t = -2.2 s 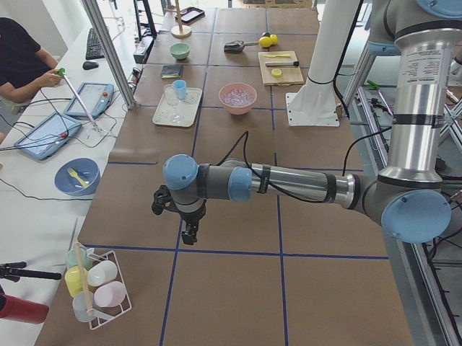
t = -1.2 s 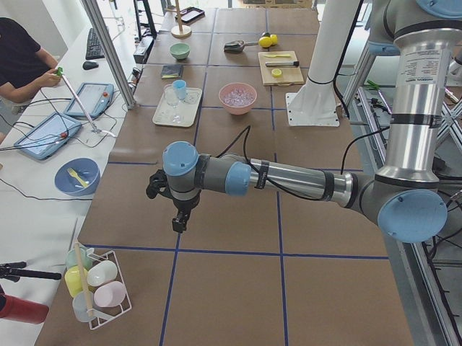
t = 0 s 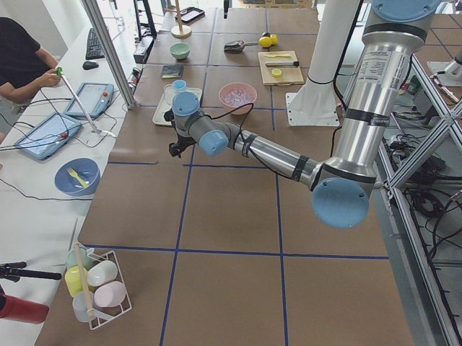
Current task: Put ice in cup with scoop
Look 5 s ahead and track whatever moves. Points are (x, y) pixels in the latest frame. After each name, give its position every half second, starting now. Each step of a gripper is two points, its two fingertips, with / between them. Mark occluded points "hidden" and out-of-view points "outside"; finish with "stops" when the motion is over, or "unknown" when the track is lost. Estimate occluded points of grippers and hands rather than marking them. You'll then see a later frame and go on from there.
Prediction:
metal scoop: (238, 46) (238, 46) (238, 46) (238, 46) (238, 47) (238, 47) (232, 42) (226, 35) (219, 36) (212, 38) (213, 42)
robot's left gripper: (184, 152)/(203, 144) (195, 144)/(213, 137) (197, 143)/(215, 135) (197, 143)/(215, 135) (197, 144)/(215, 136) (196, 144)/(214, 136) (196, 142)/(214, 134) (195, 138)/(214, 131) (195, 138)/(214, 131) (196, 137)/(214, 129) (200, 133)/(218, 125)
robot's right gripper: (227, 21)/(227, 17) (237, 34)/(237, 29) (248, 42)/(248, 36) (251, 48)/(250, 41) (251, 49)/(250, 45) (251, 47)/(251, 46) (245, 41)/(245, 39) (236, 37)/(235, 35) (227, 37)/(225, 35) (224, 37)/(222, 35) (228, 43)/(226, 41)

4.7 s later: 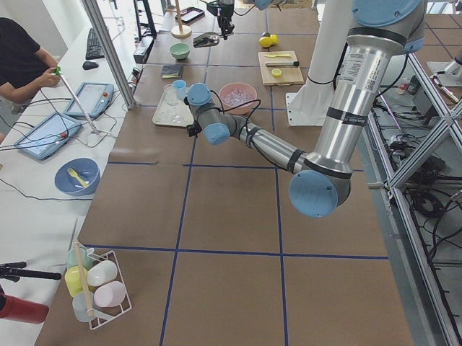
metal scoop: (210, 39) (214, 44) (219, 49) (226, 54) (233, 59) (234, 61) (236, 64) (237, 68) (238, 74) (239, 77) (240, 80)
robot's left gripper: (197, 136)/(215, 129) (202, 130)/(220, 123) (214, 123)/(231, 119) (226, 120)/(243, 118) (231, 120)/(247, 118) (231, 117)/(248, 116) (231, 115)/(248, 114) stops
robot's right gripper: (226, 39)/(224, 37) (229, 44)/(227, 42) (233, 42)/(231, 41) (238, 43)/(235, 42) (243, 46)/(239, 45) (245, 47)/(242, 46) (245, 49)/(241, 48) (244, 51)/(240, 50) (246, 51)/(242, 50) stops

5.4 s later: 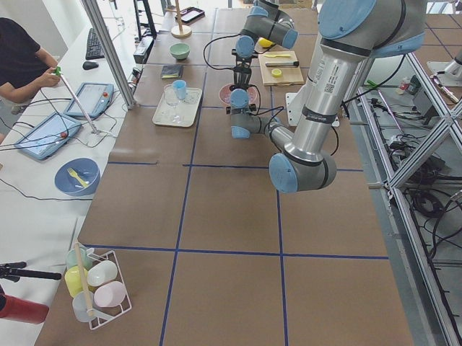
robot's right gripper: (247, 55)/(244, 55) (246, 60)/(242, 60) (245, 64)/(241, 64) (245, 65)/(241, 65) (244, 68)/(241, 68) (244, 69)/(241, 68) (245, 68)/(242, 67) (245, 71)/(241, 71) (245, 74)/(241, 73) stops

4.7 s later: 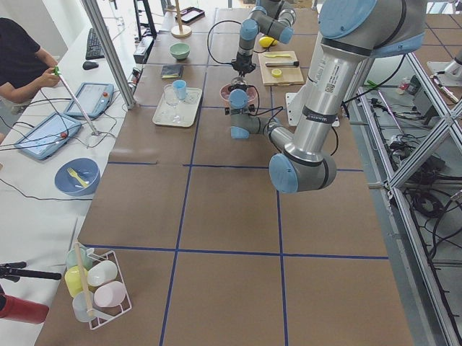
metal scoop: (240, 82) (239, 83) (239, 84) (238, 84) (237, 83) (237, 83) (235, 78) (229, 69) (218, 56) (209, 51) (202, 53)
robot's left gripper: (231, 113)/(248, 111) (231, 113)/(247, 112) (230, 114)/(246, 112) (229, 114)/(245, 113) (228, 115)/(244, 114) (227, 116)/(243, 114) (225, 116)/(241, 114) (215, 120)/(231, 118) (198, 131)/(215, 127) (177, 148)/(195, 141) (168, 168)/(185, 157)
robot's right gripper: (244, 75)/(240, 75) (245, 77)/(241, 77) (245, 80)/(241, 79) (245, 81)/(242, 80) (244, 79)/(240, 79) (242, 78)/(239, 77) (242, 74)/(238, 74) (237, 66)/(234, 65) (228, 53)/(224, 53) (224, 48)/(221, 47) (221, 49)/(219, 47)

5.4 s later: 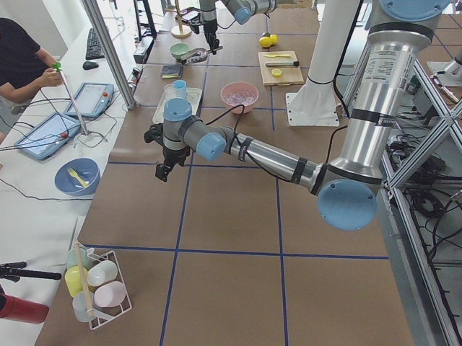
metal scoop: (198, 55) (196, 62) (195, 67) (195, 68) (195, 68) (196, 68) (196, 65) (196, 62) (198, 54) (205, 35) (216, 36)
robot's left gripper: (165, 180)/(181, 166) (157, 181)/(172, 166) (156, 181)/(172, 165) (156, 182)/(171, 167) (156, 182)/(171, 167) (156, 183)/(172, 168) (156, 183)/(171, 168) (156, 182)/(171, 167) (156, 183)/(172, 168) (160, 189)/(175, 173) (167, 198)/(181, 182)
robot's right gripper: (216, 53)/(214, 51) (214, 59)/(212, 58) (214, 63)/(212, 61) (213, 64)/(212, 62) (214, 63)/(213, 61) (213, 63)/(213, 61) (213, 62)/(213, 59) (213, 61)/(212, 58) (216, 50)/(215, 48) (222, 35)/(222, 32) (236, 27)/(235, 25)

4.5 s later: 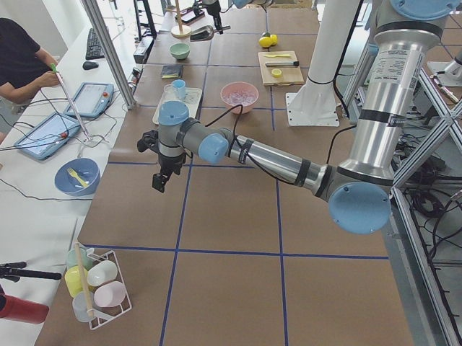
metal scoop: (206, 33) (217, 36) (228, 40) (235, 45) (237, 53) stops
robot's left gripper: (161, 190)/(176, 174) (168, 199)/(182, 182) (170, 202)/(183, 185) (170, 202)/(183, 185) (170, 202)/(183, 185) (169, 202)/(182, 185) (168, 201)/(182, 184) (169, 202)/(182, 185) (168, 213)/(182, 194) (173, 232)/(186, 210) (188, 244)/(198, 221)
robot's right gripper: (223, 34)/(222, 31) (237, 27)/(236, 25) (243, 35)/(243, 33) (252, 50)/(252, 48) (252, 54)/(252, 52) (250, 55)/(251, 53) (249, 56)/(250, 50) (243, 48)/(245, 40) (234, 29)/(233, 22) (232, 11)/(229, 5) (231, 6)/outside

